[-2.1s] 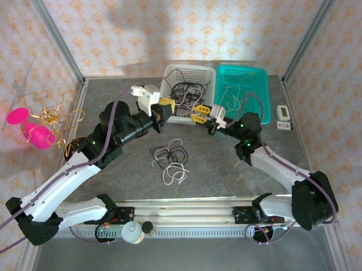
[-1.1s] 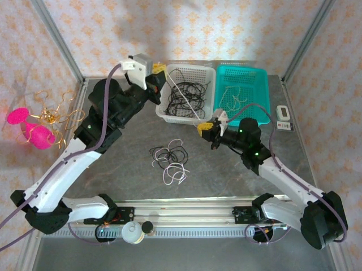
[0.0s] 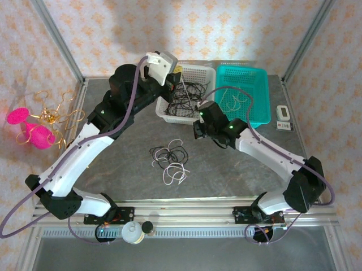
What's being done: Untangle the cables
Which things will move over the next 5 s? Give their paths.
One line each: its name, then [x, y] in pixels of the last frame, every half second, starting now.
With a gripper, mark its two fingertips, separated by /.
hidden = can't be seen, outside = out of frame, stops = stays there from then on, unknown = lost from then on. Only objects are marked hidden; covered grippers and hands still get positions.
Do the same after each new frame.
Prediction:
thin white cable: [187, 97] [187, 81] [186, 86] [191, 93] [198, 103] [199, 103] [225, 96] [241, 92] [242, 96] [235, 103] [235, 103]
robot's left gripper: [179, 66]/[179, 66] [167, 46]/[167, 46] [167, 46]/[167, 46] [178, 59]/[178, 59] [187, 74]/[187, 74] [190, 80]/[190, 80] [172, 98]/[188, 111] [162, 122]/[176, 129] [161, 126]/[174, 131] [153, 137]/[167, 138] [148, 160]/[158, 160]
robot's right gripper: [198, 126]/[198, 126] [211, 140]/[218, 139] [204, 122]/[218, 116] [201, 97]/[212, 85] [198, 101]/[207, 86] [192, 95]/[194, 91] [217, 86]/[217, 86] [251, 85]/[251, 85] [250, 93]/[255, 95] [244, 92]/[251, 94] [191, 145]/[196, 143]

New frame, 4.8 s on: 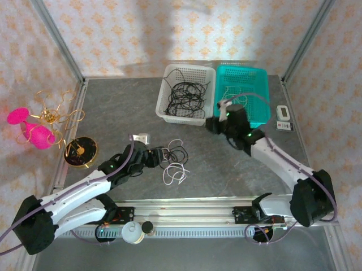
thin white cable: [166, 151] [166, 152] [164, 152] [164, 150] [168, 143] [171, 137] [173, 130] [175, 123] stops
coiled black cable: [171, 155] [171, 155] [171, 155] [171, 155] [172, 154] [172, 153] [172, 151] [171, 149] stops
robot's left gripper: [150, 152]/[161, 151] [146, 161]/[155, 159] [144, 159]/[153, 157] [144, 151]/[154, 149] [158, 134]/[170, 138] [170, 130]/[176, 134] [172, 122]/[172, 122] [172, 117]/[172, 117] stops
robot's right gripper: [207, 120]/[213, 120] [172, 154]/[175, 147] [163, 153]/[165, 147] [163, 135]/[163, 134] [169, 129]/[169, 129] [172, 124]/[172, 123] [185, 125]/[192, 119] [195, 128]/[204, 129] [189, 125]/[193, 128] [184, 125]/[186, 127] [185, 132]/[186, 132]

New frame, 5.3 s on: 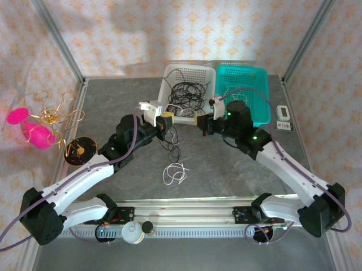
thin white cable: [176, 120] [184, 116] [191, 99] [196, 86] [181, 94] [192, 93] [182, 98] [185, 100] [186, 98] stops
coiled black cable: [171, 146] [171, 152] [172, 153] stops
robot's left gripper: [172, 114]/[173, 114] [178, 131]/[189, 139] [181, 133]/[189, 136] [181, 137]/[187, 139] [175, 135]/[183, 138] [175, 136]/[184, 140] [174, 130]/[179, 135] [174, 127]/[178, 131] [179, 124]/[184, 130] [181, 116]/[187, 123] [184, 117]/[190, 124]
robot's right gripper: [195, 118]/[196, 118] [199, 100]/[200, 100] [204, 82]/[204, 81] [209, 65]/[210, 65] [205, 67]/[205, 67] [201, 69]/[202, 68] [200, 71]/[200, 71] [200, 71]/[200, 71] [199, 72]/[199, 71] stops

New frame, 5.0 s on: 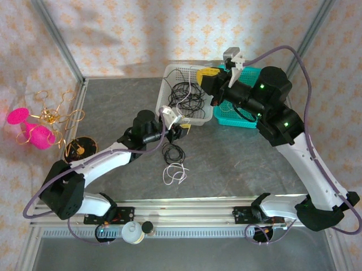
thin white cable: [184, 96] [189, 91] [194, 87] [195, 88] [199, 88] [203, 88] [204, 87] [204, 85] [215, 76] [240, 59] [260, 67]
robot's left gripper: [184, 117]/[190, 125] [187, 119]/[188, 121] [185, 123]/[185, 123] [180, 130]/[180, 130] [177, 137]/[177, 137] [174, 139]/[174, 139] [175, 140]/[175, 140] [174, 139]/[174, 139] [187, 124]/[194, 132] [183, 119]/[198, 129] [174, 122]/[191, 129]
robot's right gripper: [197, 73]/[198, 73] [198, 72]/[198, 72] [208, 53]/[208, 52] [218, 44]/[218, 44] [233, 39]/[234, 39] [242, 37]/[242, 36] [243, 36]/[244, 36] [242, 34]/[243, 34] [250, 22]/[251, 22] [276, 22]/[277, 22] [275, 30]/[275, 30]

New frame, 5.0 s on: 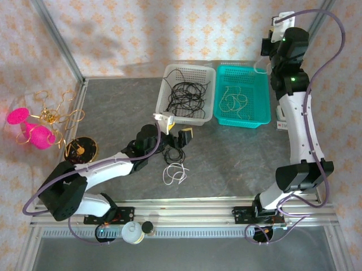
thin white cable: [261, 65] [242, 95] [241, 105] [241, 109] [242, 109] [242, 109] [242, 109] [242, 109] [242, 109] hidden [242, 109]
thick white cable: [175, 173] [175, 173] [175, 173] [175, 173] [175, 173] [175, 173] [176, 170] [179, 159] [187, 155] [188, 132] [189, 116]
robot's left gripper: [174, 122]/[191, 129] [166, 128]/[182, 135] [158, 137]/[174, 140] [156, 150]/[168, 150] [155, 154]/[166, 153] [154, 155]/[164, 154] [154, 155]/[164, 154] [162, 147]/[173, 149] [164, 144]/[175, 148] [166, 147]/[176, 152] [174, 139]/[183, 144]
robot's right gripper: [275, 30]/[276, 30] [266, 49]/[267, 49] [252, 82]/[257, 82] [247, 85]/[257, 86] [186, 157]/[193, 154] [178, 162]/[183, 159] [182, 162]/[183, 162] [182, 138]/[182, 138] [189, 120]/[189, 120] [198, 87]/[198, 87] [208, 63]/[208, 63]

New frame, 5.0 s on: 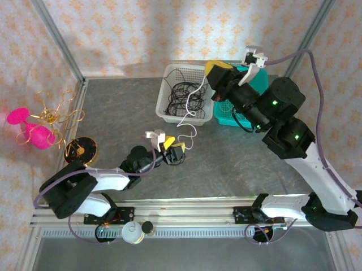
thick white cable: [189, 115] [193, 111] [198, 103] [203, 99] [212, 104] [214, 105] [220, 99] [238, 77] [256, 74] [256, 76] [252, 73]
robot's left gripper: [175, 138]/[184, 144] [186, 131]/[194, 136] [190, 134]/[191, 135] [189, 149]/[189, 149] [190, 166]/[190, 166] [192, 173]/[192, 173] [191, 171]/[193, 174] [189, 162]/[195, 169] [185, 166]/[191, 172] stops
robot's right gripper: [208, 63]/[208, 63] [206, 56]/[207, 56] [208, 44]/[209, 44] [244, 8]/[244, 8] outside outside [257, 1]/[258, 1] outside outside outside outside

